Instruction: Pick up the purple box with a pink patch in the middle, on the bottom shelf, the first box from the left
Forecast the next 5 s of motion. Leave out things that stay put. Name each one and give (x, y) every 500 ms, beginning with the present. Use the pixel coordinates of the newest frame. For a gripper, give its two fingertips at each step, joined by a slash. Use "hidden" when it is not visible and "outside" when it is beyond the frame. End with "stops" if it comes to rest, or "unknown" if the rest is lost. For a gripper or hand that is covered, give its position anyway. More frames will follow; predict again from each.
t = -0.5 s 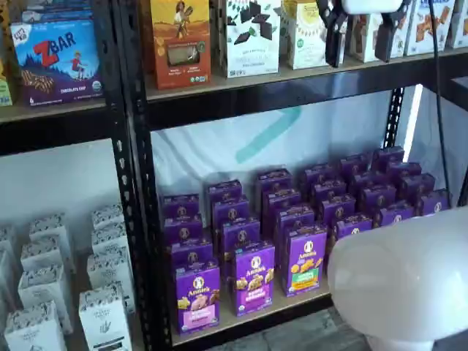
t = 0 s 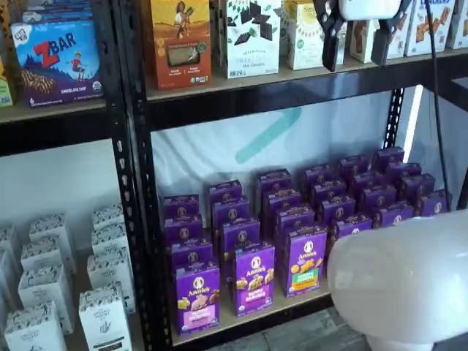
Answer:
white gripper with black fingers: (331, 71)/(379, 66) (320, 94)/(366, 89) (309, 117)/(353, 113) (300, 141)/(342, 137) (291, 166)/(331, 161) (281, 189)/(320, 185) (268, 210)/(305, 205) (254, 230)/(290, 225) (247, 246)/(282, 241) (237, 257)/(272, 251) (227, 260)/(261, 253)

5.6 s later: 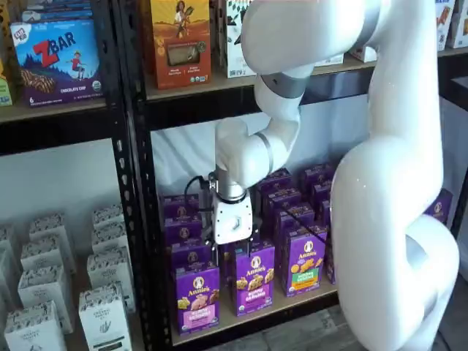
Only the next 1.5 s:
white gripper with black fingers: (216, 264)/(249, 257) (212, 262)/(244, 255) (209, 261)/(240, 254) (205, 259)/(235, 253)

